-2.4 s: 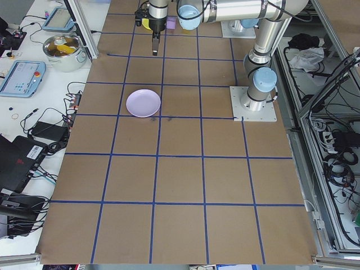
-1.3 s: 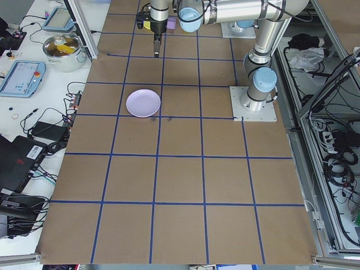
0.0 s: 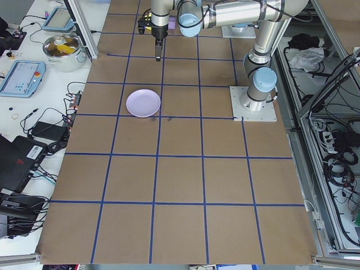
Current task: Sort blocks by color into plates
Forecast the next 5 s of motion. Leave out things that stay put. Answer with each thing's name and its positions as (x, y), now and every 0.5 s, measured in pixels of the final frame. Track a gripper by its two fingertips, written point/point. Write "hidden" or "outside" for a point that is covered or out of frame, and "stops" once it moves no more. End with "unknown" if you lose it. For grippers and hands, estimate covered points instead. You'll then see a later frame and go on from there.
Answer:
purple block: (170, 23) (170, 23) (170, 23) (170, 23) (170, 23) (170, 23) hidden hidden hidden (161, 43) (165, 49)
robot's right gripper: (186, 23)/(186, 23) (175, 11)/(175, 11) (153, 8)/(153, 8) (147, 17)/(148, 9) (150, 15)/(151, 7) (167, 20)/(167, 12) (175, 25)/(175, 24) (172, 22)/(172, 22) (165, 18)/(165, 18) (164, 37)/(164, 37) (174, 63)/(174, 55)

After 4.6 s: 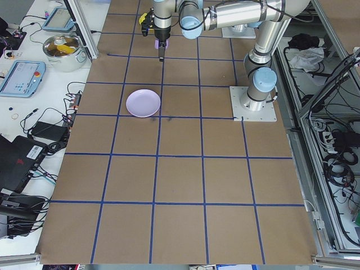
purple block: (161, 43) (167, 52) (172, 60) (177, 67) stops
robot's left gripper: (162, 61)/(163, 50) (161, 62)/(163, 51) (161, 62)/(162, 51) (161, 63)/(162, 52) (162, 60)/(164, 49) (167, 62)/(167, 51) (172, 64)/(166, 55) (175, 66)/(169, 58) (178, 69)/(172, 61) (177, 69)/(175, 66) (176, 69)/(176, 69)
robot's right gripper: (166, 45)/(166, 45) (176, 66)/(177, 57) (174, 64)/(175, 55) (164, 34)/(162, 27) outside outside outside stops

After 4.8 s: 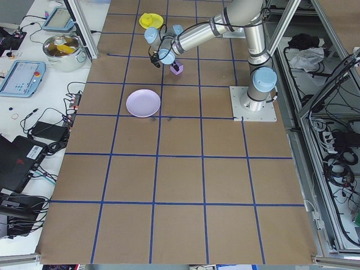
purple block: (177, 67) (176, 67) (167, 70) (155, 74) (149, 83) (144, 94) (140, 101) stops
robot's left gripper: (176, 68)/(176, 68) (175, 68)/(175, 68) (166, 64)/(166, 64) (152, 71)/(152, 71) (144, 89)/(144, 89) (139, 103)/(140, 91) (138, 101)/(140, 89) (139, 85)/(141, 73) (146, 60)/(147, 48) (153, 50)/(155, 40) (154, 49)/(156, 38)

